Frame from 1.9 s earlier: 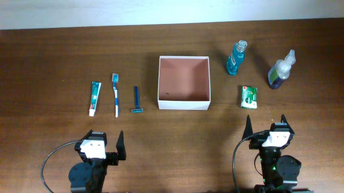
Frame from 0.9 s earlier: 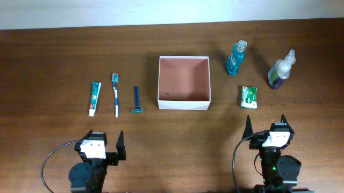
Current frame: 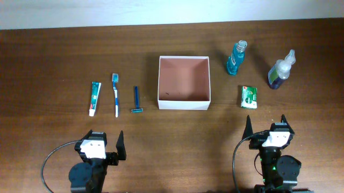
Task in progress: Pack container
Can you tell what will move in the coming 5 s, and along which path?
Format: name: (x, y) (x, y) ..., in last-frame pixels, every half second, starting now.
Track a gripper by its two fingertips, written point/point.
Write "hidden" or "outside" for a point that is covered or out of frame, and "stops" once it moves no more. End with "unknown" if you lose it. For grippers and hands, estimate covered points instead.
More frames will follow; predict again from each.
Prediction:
robot's left gripper: (93, 131)/(121, 132) (93, 131)/(121, 132) (93, 131)/(121, 132) (84, 113)/(116, 117) (98, 76)/(128, 89) (111, 88)/(134, 93) (85, 96)/(112, 92) (72, 101)/(99, 99) (73, 102)/(99, 101) (77, 102)/(101, 102) (79, 105)/(103, 104)

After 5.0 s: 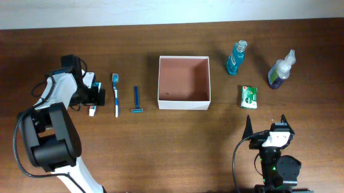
teal toothpaste tube: (95, 99) (95, 99) (95, 99) (95, 99) (93, 99) (92, 97) (114, 62) (167, 73) (170, 72) (171, 79) (172, 82)
robot's left gripper: (79, 105)/(103, 104) (80, 103)/(103, 103) (81, 102)/(104, 102) (82, 103)/(105, 103) (93, 102)/(96, 102) (92, 99)/(93, 99) (117, 65)/(118, 65) (168, 76)/(170, 76) (168, 74)/(169, 74) (169, 82)/(170, 82) (171, 85)/(172, 85)

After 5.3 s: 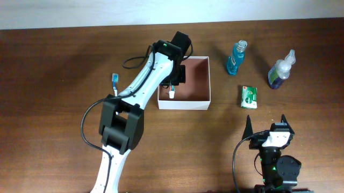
robot's left gripper: (172, 83)/(173, 83) (170, 87)/(172, 87) (167, 88)/(174, 88) (169, 63)/(182, 64) (138, 55)/(165, 55) (97, 65)/(123, 61) (104, 92)/(128, 88) (101, 96)/(125, 92) (101, 95)/(125, 91) (100, 100)/(124, 96) (96, 96)/(121, 91)

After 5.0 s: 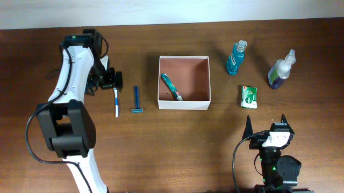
blue and white toothbrush: (116, 95) (116, 95) (116, 95) (116, 95) (116, 95) (115, 95) (115, 94) (131, 82) (156, 69) (170, 74) (172, 76)
robot's left gripper: (96, 96)/(121, 91) (100, 101)/(123, 97) (101, 100)/(124, 96) (102, 102)/(125, 99) (103, 103)/(126, 101) (109, 101)/(120, 101) (115, 103)/(115, 103) (116, 77)/(117, 77) (159, 71)/(159, 71) (168, 77)/(169, 77) (171, 79)/(172, 79)

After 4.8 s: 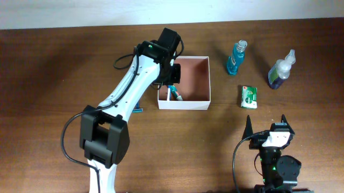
robot's left gripper: (170, 81)/(171, 81) (170, 77)/(172, 77) (170, 80)/(171, 81) (170, 80)/(172, 80) (171, 81)/(172, 82) (170, 85)/(173, 85) (174, 72)/(179, 75) (158, 54)/(173, 59) (113, 62)/(131, 62) (122, 81)/(139, 79) (125, 98)/(141, 96)

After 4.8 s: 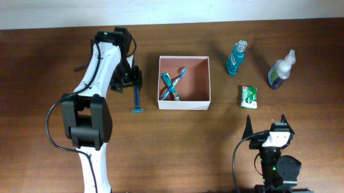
blue disposable razor: (137, 100) (137, 100) (137, 100) (137, 100) (137, 100) (136, 100) (136, 101) (136, 101) (136, 68) (167, 67) (173, 75)
robot's left gripper: (124, 93)/(140, 90) (125, 93)/(140, 92) (132, 91)/(147, 91) (128, 96)/(144, 95) (129, 97)/(144, 96) (130, 97)/(145, 96) (134, 97)/(142, 96) (136, 97)/(137, 97) (136, 63)/(137, 62) (172, 57)/(174, 57) (175, 69)/(176, 69)

